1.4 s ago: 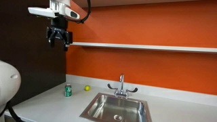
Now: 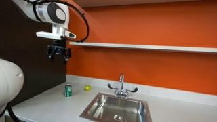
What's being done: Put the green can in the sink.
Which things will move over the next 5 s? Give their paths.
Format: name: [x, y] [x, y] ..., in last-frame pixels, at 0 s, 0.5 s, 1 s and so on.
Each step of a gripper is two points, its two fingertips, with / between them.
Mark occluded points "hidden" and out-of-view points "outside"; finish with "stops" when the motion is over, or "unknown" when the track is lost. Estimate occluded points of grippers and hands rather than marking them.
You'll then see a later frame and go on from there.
gripper: [66, 64]/[53, 62] [68, 69]/[57, 67] [70, 75]/[59, 74] [69, 80]/[58, 79] [68, 84]/[57, 82] [66, 86]/[55, 85] [66, 88]/[55, 87] [68, 89]/[57, 88] [70, 89]/[60, 88] [72, 88]/[62, 88] [73, 88]/[64, 87]

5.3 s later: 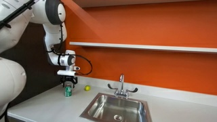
green soda can: [68, 91] [68, 91] [68, 91] [68, 91] [68, 90] [68, 89] [70, 87] [75, 87] [83, 88] [91, 89] [95, 92]
gripper: [74, 87]/[65, 87] [74, 88]/[65, 87] [74, 89]/[64, 88] [72, 90]/[65, 90] [72, 90]/[65, 90] [72, 88]/[65, 88] [72, 87]/[66, 86] [78, 86]/[72, 86] [85, 87]/[79, 86] [93, 89]/[87, 88] [100, 91]/[95, 89]

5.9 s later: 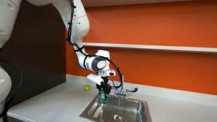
green soda can: [103, 97] [106, 103] [107, 107] [106, 110] [104, 112] [103, 114] stops
gripper: [106, 98]/[101, 95] [109, 103]/[104, 100] [110, 108]/[105, 105] [109, 111]/[104, 107] [107, 113]/[102, 110] [106, 115]/[101, 112] [105, 116]/[100, 113] [105, 116]/[100, 112] [107, 115]/[100, 109] [109, 110]/[101, 105] [110, 106]/[102, 102]

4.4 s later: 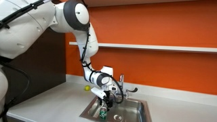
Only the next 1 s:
gripper: [108, 111]/[101, 106] [110, 107]/[102, 102] [108, 105]/[100, 100]

